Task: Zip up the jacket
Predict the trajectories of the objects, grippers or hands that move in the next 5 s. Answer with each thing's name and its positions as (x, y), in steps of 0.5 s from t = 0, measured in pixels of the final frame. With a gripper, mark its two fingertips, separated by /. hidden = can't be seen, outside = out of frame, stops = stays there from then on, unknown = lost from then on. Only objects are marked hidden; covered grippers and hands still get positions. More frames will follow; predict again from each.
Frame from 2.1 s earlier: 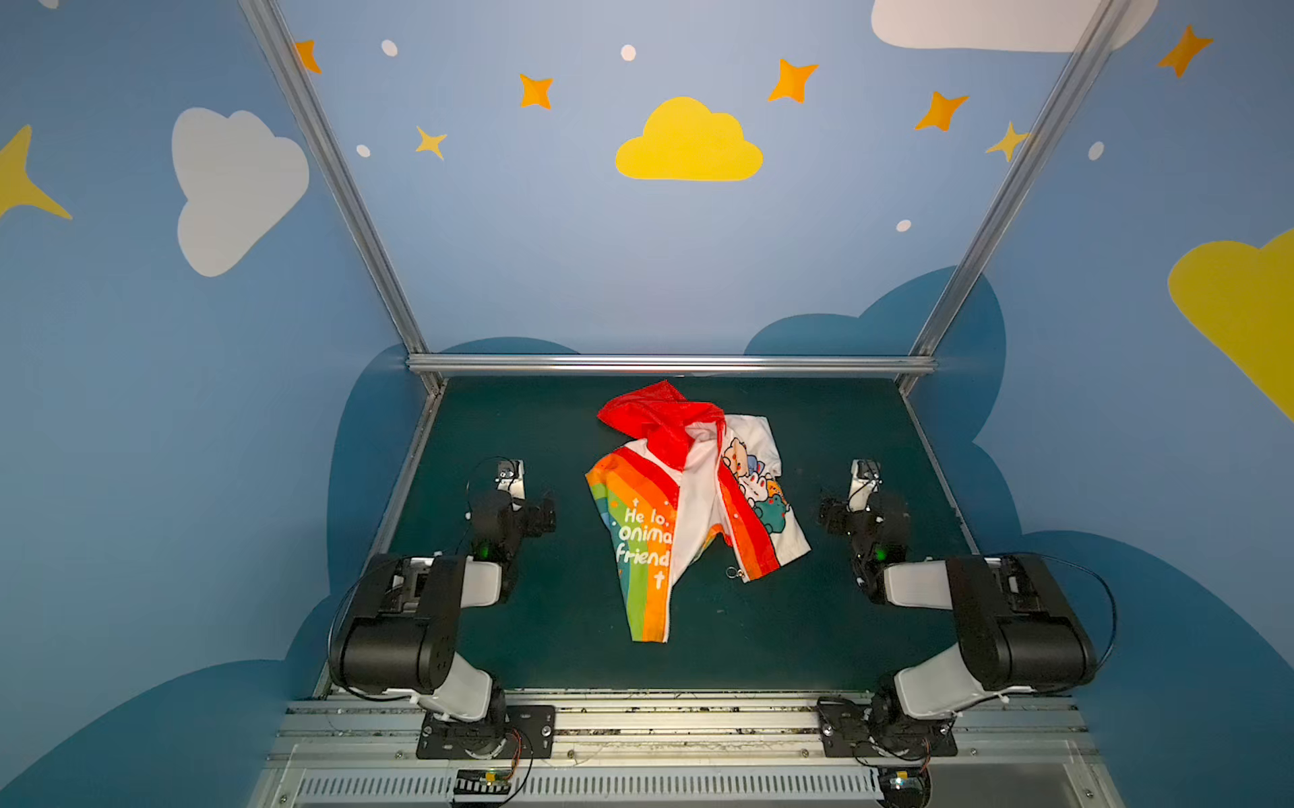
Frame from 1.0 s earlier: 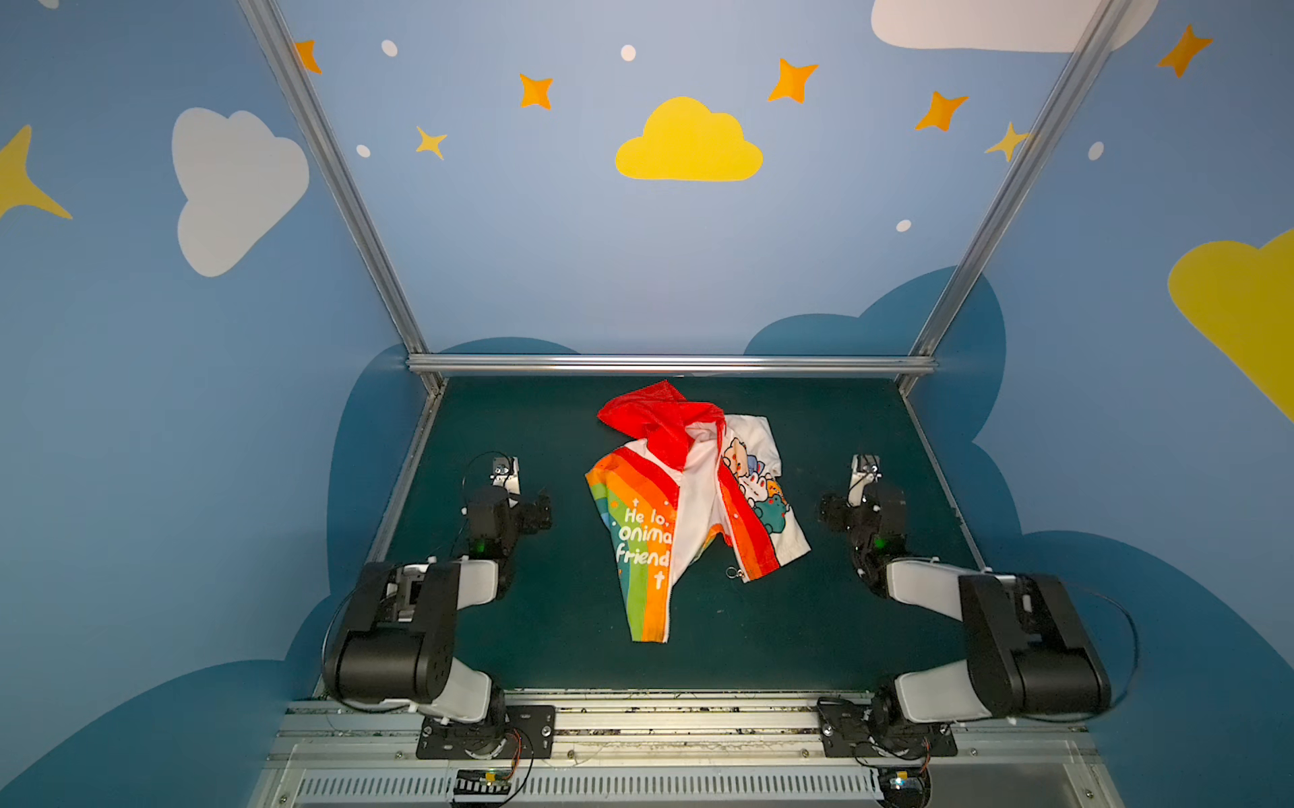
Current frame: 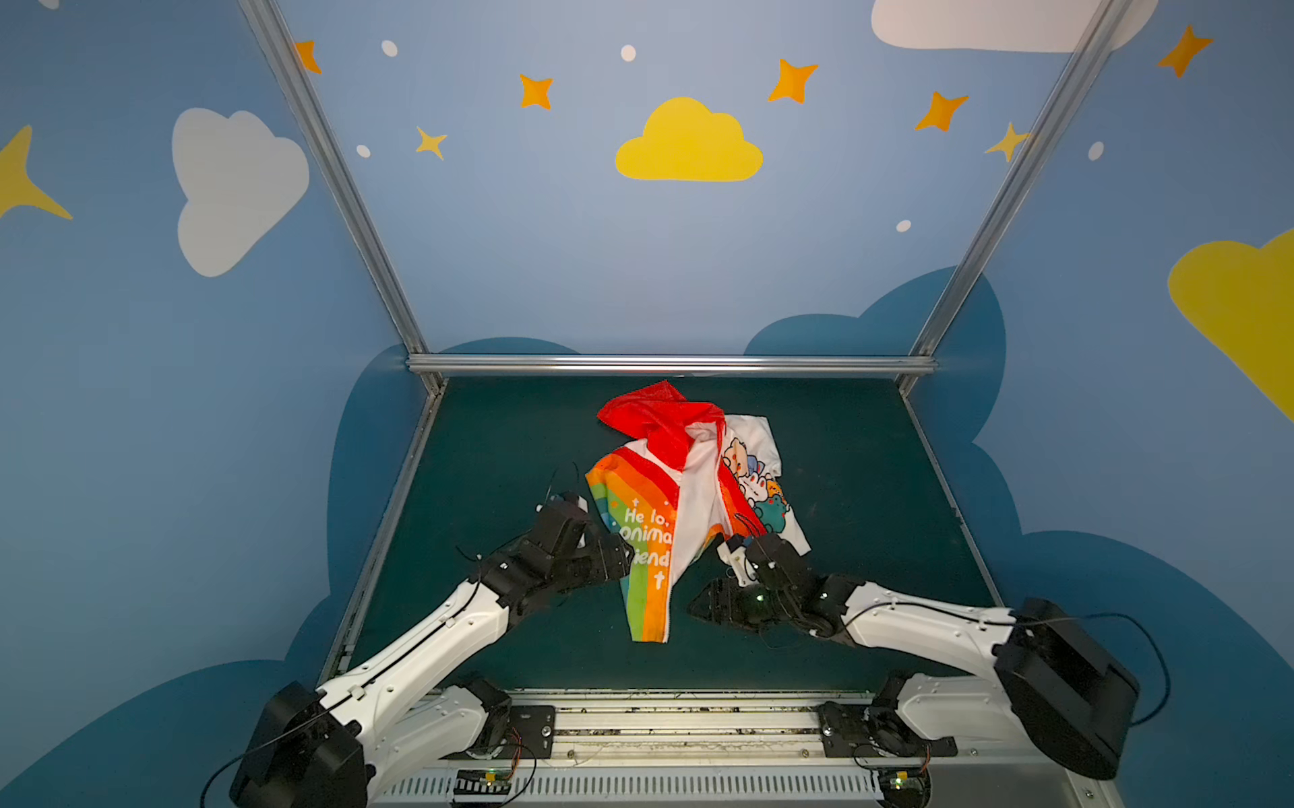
left gripper: (629, 545)/(625, 572) (627, 553)/(621, 578) (625, 561)/(618, 583) (635, 565)/(626, 588) (653, 563)/(650, 588) (655, 540)/(666, 560) (653, 520)/(648, 541) (668, 525)/(664, 541) (664, 518)/(660, 530) (646, 527)/(643, 539) (647, 532)/(645, 545)
right gripper: (692, 600)/(689, 612) (668, 598)/(668, 608) (644, 597)/(646, 604) (640, 586)/(642, 592) (641, 558)/(643, 564) (641, 538)/(643, 543) (649, 549)/(650, 553) (655, 549)/(657, 553) stops

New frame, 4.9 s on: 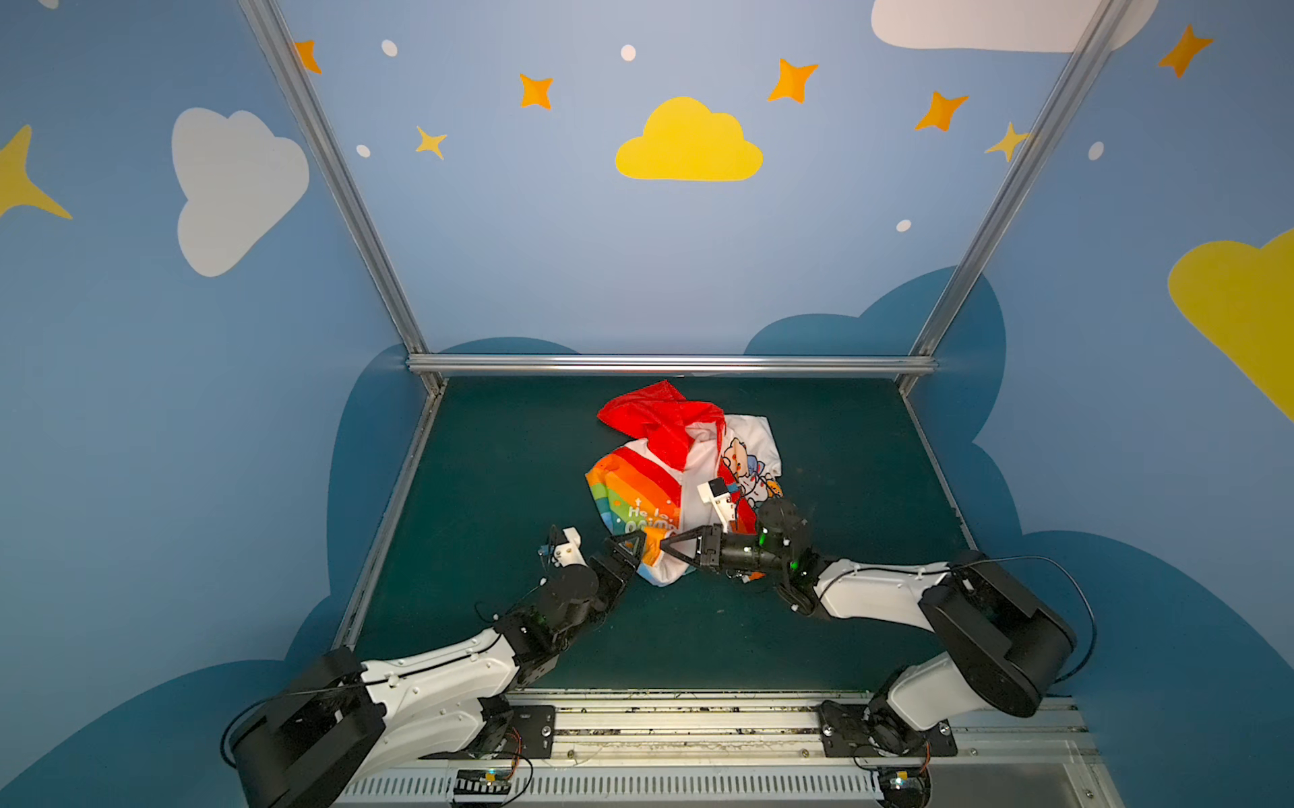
left gripper: (645, 533)/(643, 545) (655, 526)/(652, 542) (654, 525)/(651, 542) (633, 535)/(632, 550) (621, 543)/(621, 558) (643, 539)/(647, 549) (655, 543)/(659, 551) (664, 538)/(669, 545) (671, 545)/(677, 551) stops
right gripper: (659, 541)/(661, 545) (657, 539)/(659, 543) (657, 537)/(659, 541) (662, 537)/(664, 541) (665, 537)/(667, 541) (671, 535)/(673, 539) (669, 533)/(671, 537) (681, 530)/(683, 534) (685, 523)/(687, 527) stops

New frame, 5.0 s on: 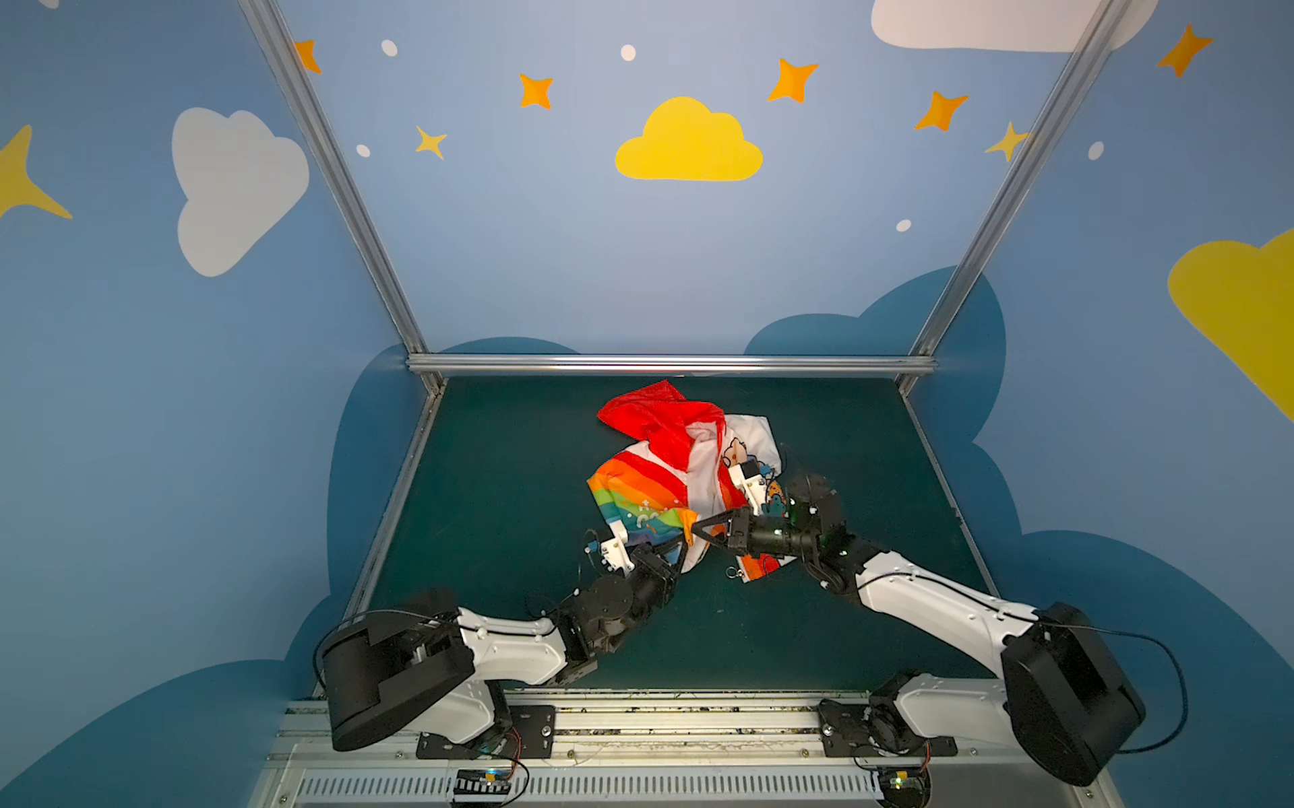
right gripper: (692, 525)/(693, 529) (692, 523)/(693, 527) (693, 521)/(696, 527) (692, 523)/(693, 527) (692, 523)/(693, 529) (698, 527)/(700, 533) (700, 521)/(702, 529) (698, 522)/(700, 531) (704, 524)/(710, 535) (737, 533)/(746, 547) (740, 552)/(746, 568)

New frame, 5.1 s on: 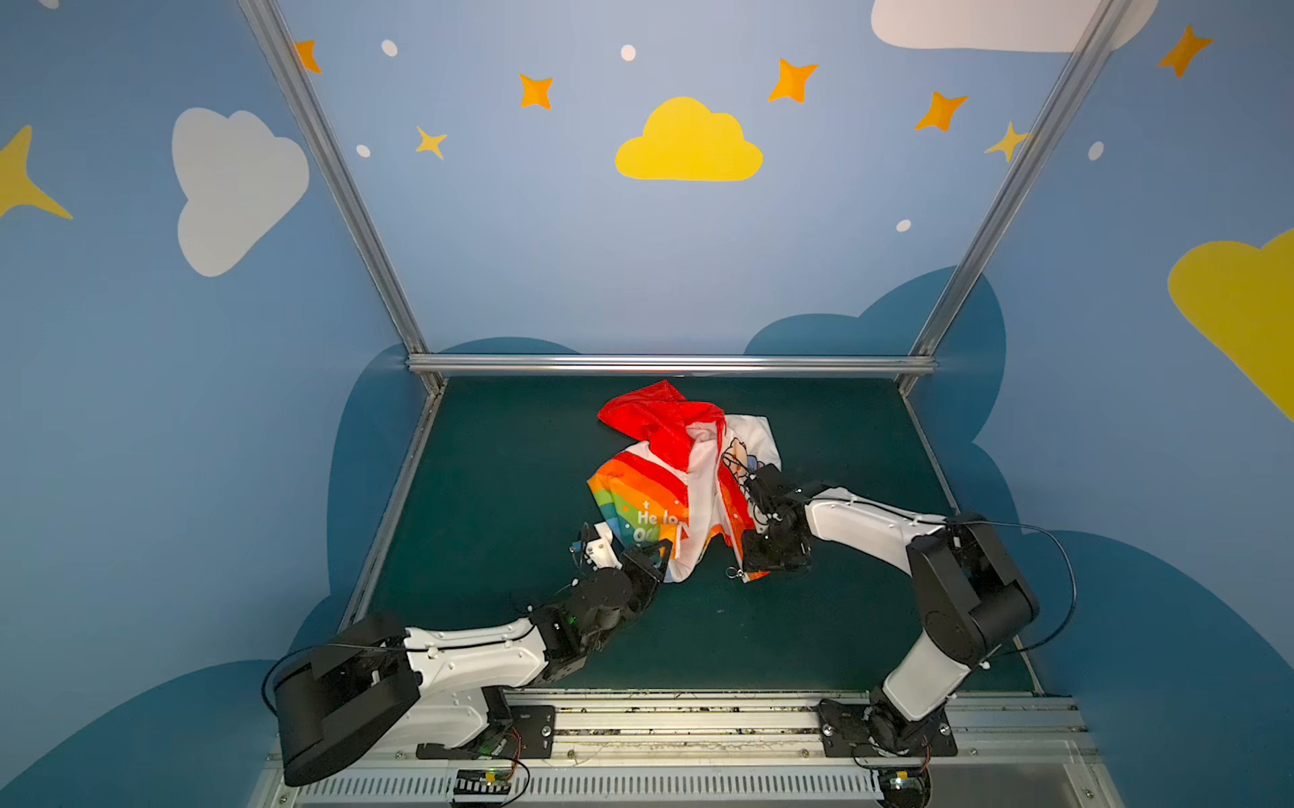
colorful jacket with red hood: (693, 487) (693, 487) (693, 479) (700, 493) (715, 515) (724, 529) (732, 541) stops
left gripper: (667, 541)/(671, 545) (665, 539)/(669, 543) (693, 505)/(698, 509) (700, 463)/(704, 467) (730, 449)/(734, 453) (739, 447)/(743, 451) (743, 448)/(747, 452) stops
right gripper: (740, 555)/(746, 572) (734, 564)/(738, 572) (742, 553)/(744, 560) (770, 479)/(768, 485) (765, 474)/(763, 480) (764, 467)/(762, 473) (764, 460)/(762, 466) (769, 454)/(767, 460) stops

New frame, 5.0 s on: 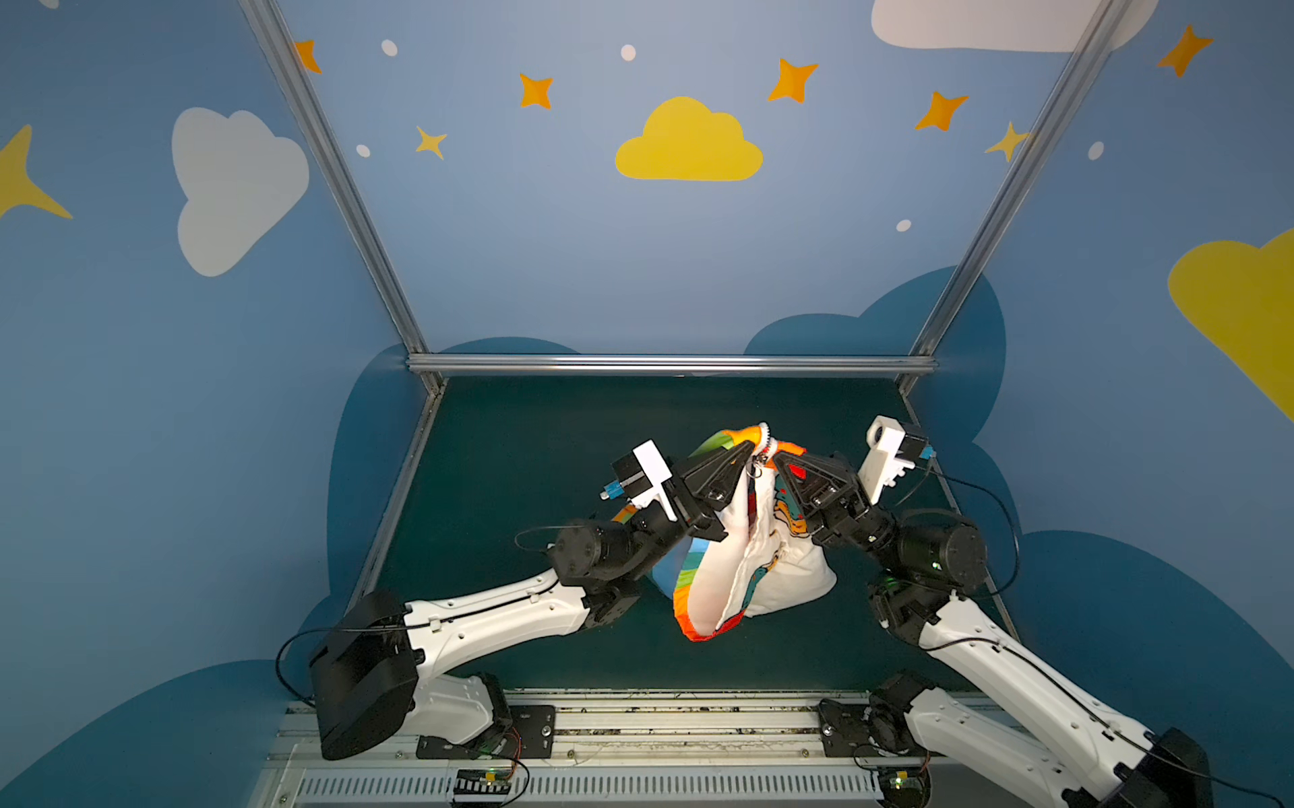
colorful jacket with red hood: (736, 537) (734, 539) (734, 537) (736, 537) (736, 533) (734, 531) (736, 530) (738, 522) (740, 515) (736, 499) (708, 450)
left gripper: (750, 442)/(754, 446) (750, 442)/(754, 446) (748, 440)/(752, 444) (748, 440)/(752, 444) (746, 438)/(750, 442) (747, 434)/(751, 438) (747, 431)/(751, 436) (742, 417)/(747, 421) (738, 403)/(742, 407) (732, 392)/(736, 396) (722, 394)/(726, 398)
right gripper: (778, 452)/(776, 459) (771, 452)/(769, 459) (772, 452)/(770, 458) (773, 450)/(771, 456) (776, 446)/(774, 452) (775, 444)/(773, 450) (777, 440)/(775, 447) (770, 421)/(768, 427) (764, 401)/(762, 407) (756, 387)/(754, 393) (746, 392)/(744, 398)

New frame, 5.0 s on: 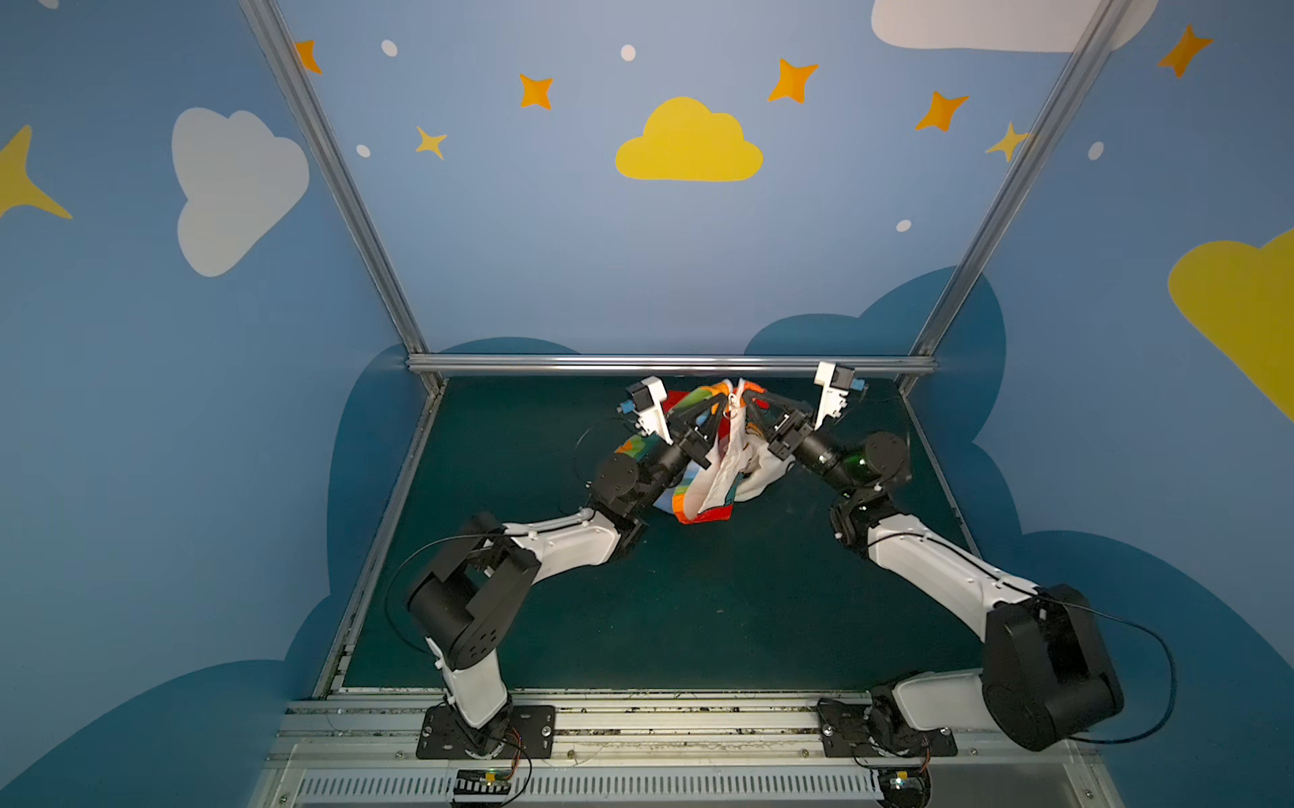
colorful jacket with red hood: (708, 450) (702, 463) (698, 475) (700, 481) stops
left gripper: (722, 394)/(726, 398) (726, 436)/(730, 440) (729, 475)/(733, 479) (723, 482)/(727, 486) (721, 486)/(725, 490) (716, 492)/(720, 496) (718, 495)/(722, 499) (716, 496)/(720, 500) (715, 496)/(719, 500) stops
right gripper: (746, 392)/(744, 398) (755, 437)/(752, 444) (766, 480)/(761, 489) (780, 500)/(771, 516) (755, 506)/(751, 520) (729, 509)/(730, 522) (716, 507)/(718, 517) (714, 506)/(716, 516) (713, 505)/(715, 514) stops

